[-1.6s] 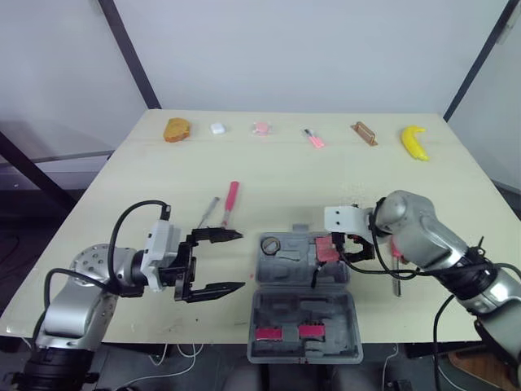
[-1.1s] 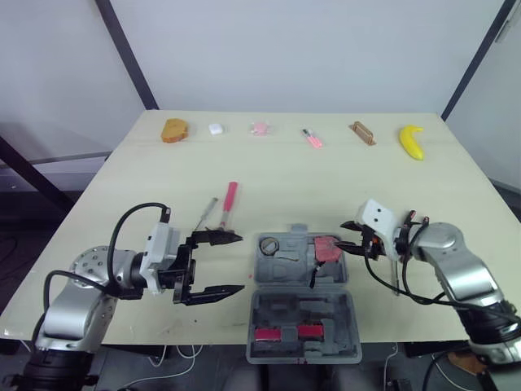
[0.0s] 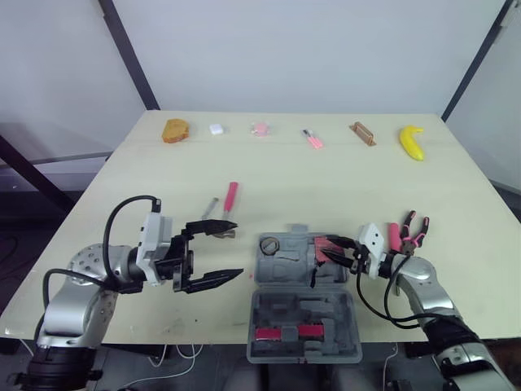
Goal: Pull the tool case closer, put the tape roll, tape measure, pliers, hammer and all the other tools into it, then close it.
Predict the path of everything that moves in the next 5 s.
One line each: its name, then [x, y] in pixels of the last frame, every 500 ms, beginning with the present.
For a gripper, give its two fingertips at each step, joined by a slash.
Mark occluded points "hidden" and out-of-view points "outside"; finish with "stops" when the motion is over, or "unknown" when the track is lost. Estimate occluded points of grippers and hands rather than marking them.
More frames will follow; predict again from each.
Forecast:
left gripper: [238, 225]/[243, 270] [221, 229]/[232, 267] [204, 234]/[221, 264] [177, 245]/[201, 266] [129, 270]/[158, 281] [163, 251]/[187, 270] [224, 227]/[236, 263] [251, 225]/[255, 270] [259, 224]/[261, 271] [263, 222]/[265, 270] [263, 223]/[266, 270]
right gripper: [326, 237]/[320, 249] [353, 239]/[344, 249] [380, 241]/[369, 249] [422, 255]/[404, 261] [504, 304]/[467, 311] [493, 286]/[458, 291] [447, 256]/[413, 262] [433, 258]/[399, 262] [429, 256]/[397, 257] [422, 251]/[395, 249] [416, 250]/[400, 250]

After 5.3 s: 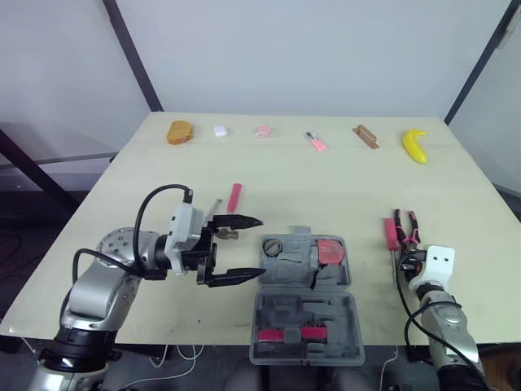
pink and black pliers: [408, 236] [408, 236] [408, 236] [434, 233] [383, 223] [321, 253] [308, 267] [294, 270] stops
left gripper: [264, 223]/[266, 270] [265, 224]/[267, 270] [266, 222]/[269, 269] [264, 225]/[264, 275] [241, 226]/[238, 275] [224, 235]/[221, 283] [216, 237]/[214, 283] [214, 236]/[212, 280] [216, 241]/[214, 285] [219, 242]/[216, 286] [221, 243]/[219, 288]
right gripper: [412, 250]/[404, 250] [411, 250]/[405, 250] [412, 249]/[406, 249] [439, 247]/[433, 248] [396, 232]/[393, 238] [343, 252]/[341, 262] [327, 263]/[325, 270] [312, 264]/[310, 272] [308, 261]/[307, 274] [300, 245]/[302, 272] [292, 256]/[293, 261]

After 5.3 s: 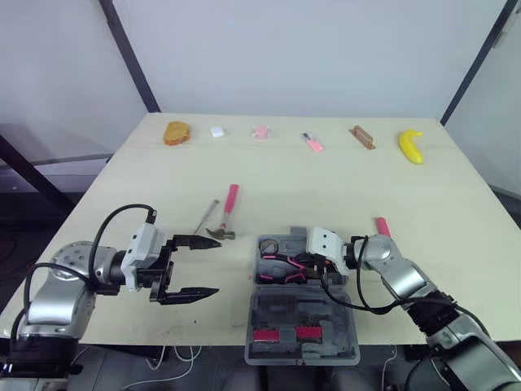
left gripper: [222, 245]/[220, 290] [221, 248]/[220, 292] [210, 246]/[215, 286] [198, 244]/[210, 277] [178, 248]/[197, 275] [132, 280]/[158, 296] [155, 274]/[176, 299] [207, 282]/[212, 295] [234, 292]/[234, 296] [243, 296]/[244, 299] [259, 288]/[260, 291]
right gripper: [293, 257]/[294, 261] [290, 265]/[291, 268] [314, 259]/[315, 262] [345, 249]/[345, 252] [387, 250]/[382, 254] [472, 292]/[446, 304] [460, 291]/[436, 312] [385, 276]/[378, 289] [348, 290]/[347, 293] [346, 290]/[346, 293] [342, 291]/[342, 293]

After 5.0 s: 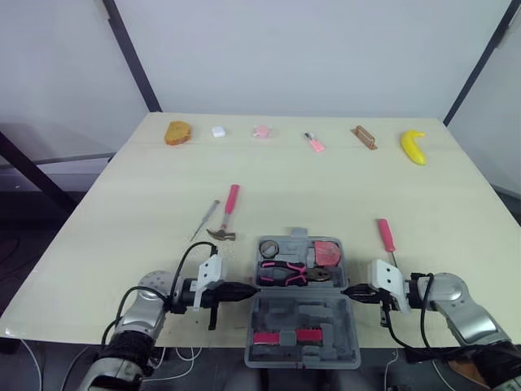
grey tool case: [302, 305] [301, 294] [300, 283] [296, 277] [294, 273] stops
pink and black pliers: [294, 275] [294, 264] [295, 254] [289, 251] [288, 248] stops
pink tape measure: [326, 253] [327, 246] [327, 239] [320, 233] [318, 231] stops
left gripper: [259, 288]/[260, 291] [260, 277]/[260, 279] [260, 265]/[260, 267] [256, 265]/[256, 267] [256, 261]/[256, 264] [257, 260]/[257, 263] [258, 260]/[258, 262] [256, 260]/[256, 263] [256, 261]/[256, 263] [255, 261]/[255, 263] [248, 264]/[248, 266]
right gripper: [342, 291]/[342, 293] [340, 283]/[340, 285] [338, 275]/[338, 277] [332, 266]/[332, 268] [331, 262]/[331, 265] [331, 262]/[331, 264] [331, 261]/[331, 263] [330, 260]/[330, 263] [329, 260]/[329, 262] [331, 259]/[331, 261] [346, 255]/[346, 258]

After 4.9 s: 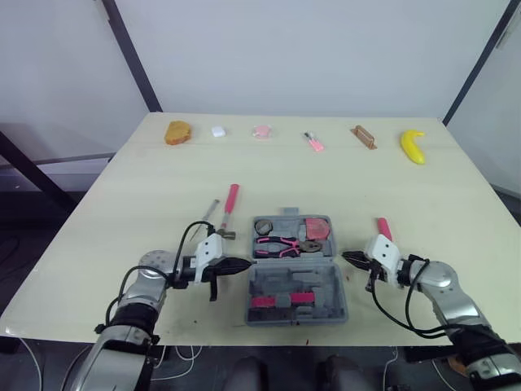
thin clear tester screwdriver: [207, 218] [207, 218] [207, 218] [207, 218] [207, 218] [207, 218] [207, 218] [206, 217] [198, 222] [190, 266] [195, 285]
left gripper: [252, 262]/[252, 265] [233, 270]/[233, 272] [209, 268]/[210, 271] [133, 275]/[160, 288] [142, 255]/[173, 265] [173, 225]/[201, 231] [199, 208]/[225, 213] [205, 211]/[216, 214] [200, 220]/[203, 222] [191, 265]/[195, 265] [195, 281]/[200, 281]
right gripper: [342, 253]/[342, 256] [365, 262]/[364, 266] [404, 275]/[403, 278] [497, 298]/[466, 307] [485, 286]/[454, 300] [405, 248]/[387, 278] [388, 238]/[368, 269] [384, 232]/[365, 263] [378, 231]/[360, 263] [363, 245]/[357, 288] [355, 251]/[355, 299]

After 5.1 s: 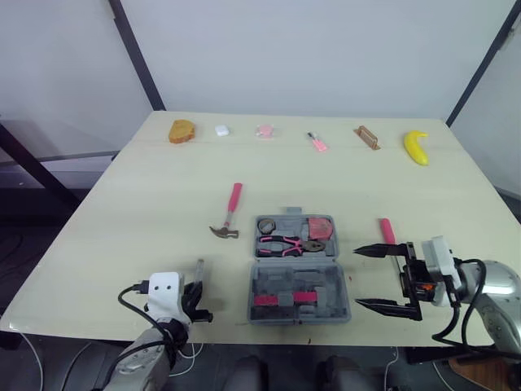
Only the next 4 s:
thin clear tester screwdriver: [197, 287] [200, 287] [201, 287] [201, 287] [201, 287] [203, 287] [209, 289] [205, 291] [201, 266]
left gripper: [196, 282]/[202, 282] [195, 249]/[213, 261] [193, 239]/[220, 252] [188, 263]/[221, 259] [185, 283]/[219, 268] [197, 274]/[213, 273] [205, 276]/[210, 276] [201, 283]/[207, 281] [195, 266]/[199, 261]
right gripper: [353, 252]/[354, 301] [350, 250]/[349, 298] [347, 249]/[345, 295] [344, 247]/[341, 293] [342, 245]/[337, 292] stops

